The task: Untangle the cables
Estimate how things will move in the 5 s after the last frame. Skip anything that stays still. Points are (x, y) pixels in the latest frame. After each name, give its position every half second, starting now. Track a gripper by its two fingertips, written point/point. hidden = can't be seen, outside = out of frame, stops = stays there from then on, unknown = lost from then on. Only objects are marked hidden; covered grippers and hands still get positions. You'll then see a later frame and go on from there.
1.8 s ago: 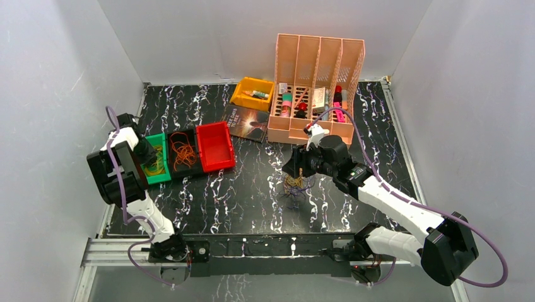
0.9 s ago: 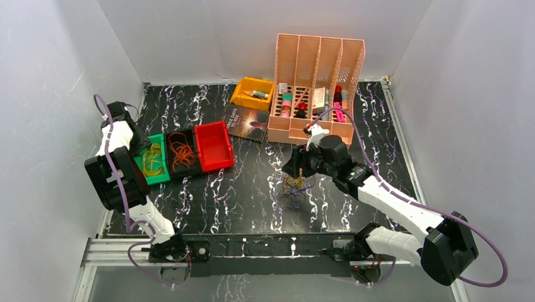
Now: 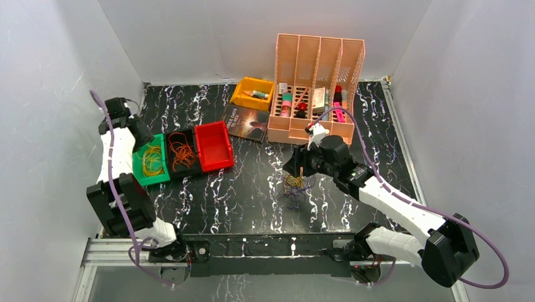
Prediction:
yellow cable: (293, 178) (293, 178) (293, 178) (293, 178) (293, 178) (293, 177) (293, 177) (293, 174) (292, 169) (290, 164) (288, 161)
robot's left gripper: (140, 148)/(150, 142) (178, 137)/(190, 133) (232, 145)/(244, 144) (272, 158)/(282, 160) (285, 165)/(294, 168) (287, 167)/(294, 169) (290, 168)/(291, 169) (291, 161)/(292, 161) (291, 154)/(292, 154) (291, 147)/(292, 147) (291, 148)/(291, 148)
robot's right gripper: (283, 166)/(295, 162) (291, 169)/(304, 166) (303, 170)/(318, 169) (310, 172)/(323, 173) (303, 175)/(315, 175) (303, 175)/(315, 175) (303, 175)/(315, 175) (302, 175)/(314, 174) (304, 164)/(316, 164) (295, 154)/(306, 152) (287, 151)/(298, 150)

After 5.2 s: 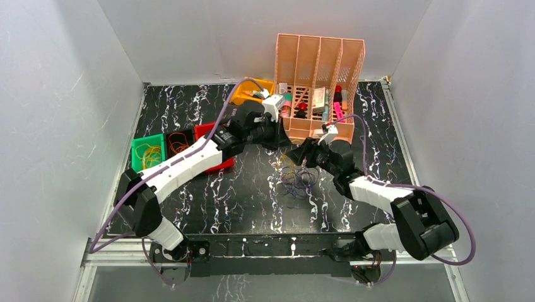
yellow cable: (288, 160) (287, 142) (278, 111) (243, 101) (219, 99) (191, 110) (178, 124) (172, 128) (166, 131) (160, 137) (155, 143)
robot's left gripper: (291, 143)/(292, 144) (283, 98)/(284, 98) (261, 67)/(262, 67) (234, 63)/(235, 63) (198, 62)/(199, 62) (168, 68)/(169, 67) (130, 70)/(131, 70) (116, 76)/(117, 75) (124, 97)/(125, 97) (112, 88)/(113, 88) (110, 92)/(111, 92)
robot's right gripper: (287, 152)/(298, 152) (287, 155)/(298, 155) (291, 173)/(303, 174) (293, 178)/(305, 178) (295, 180)/(308, 181) (300, 157)/(315, 155) (298, 164)/(313, 163) (296, 166)/(310, 165) (294, 167)/(307, 166) stops

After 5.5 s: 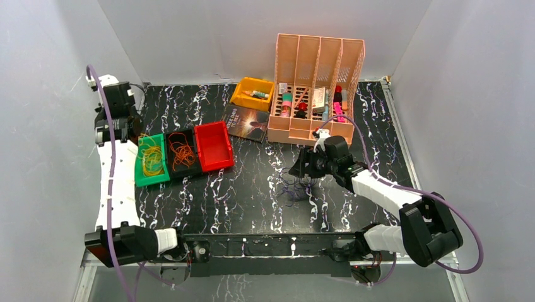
yellow cable: (150, 150) (150, 152) (150, 154) (150, 156) (149, 156) (150, 157) (152, 159) (152, 161) (152, 159) stops
robot's left gripper: (116, 127)/(117, 126) (133, 145)/(134, 145) (133, 149)/(134, 149) (125, 151)/(126, 150) (118, 151)/(119, 150) (142, 145)/(143, 144) (154, 157)/(155, 156) (151, 160)/(154, 158) (136, 150)/(146, 143) (159, 132)/(172, 125) (209, 137)/(223, 133)
robot's right gripper: (289, 171)/(302, 170) (287, 170)/(300, 170) (288, 169)/(301, 169) (288, 171)/(301, 170) (289, 172)/(302, 171) (290, 175)/(303, 174) (290, 174)/(303, 174) (291, 174)/(304, 174) (292, 174)/(306, 173) (300, 165)/(316, 166) (306, 166)/(323, 168)

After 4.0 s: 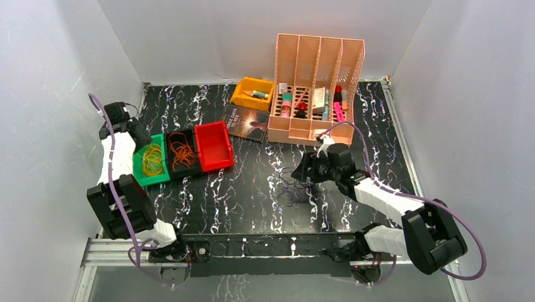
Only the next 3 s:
robot's left gripper: (137, 151)/(146, 144) (152, 134)/(165, 126) (203, 136)/(217, 131) (261, 160)/(272, 161) (274, 177)/(282, 179) (279, 182)/(283, 183) (280, 182)/(281, 182)
robot's right gripper: (292, 174)/(305, 173) (299, 166)/(315, 166) (306, 165)/(323, 167) (301, 170)/(316, 172) stops

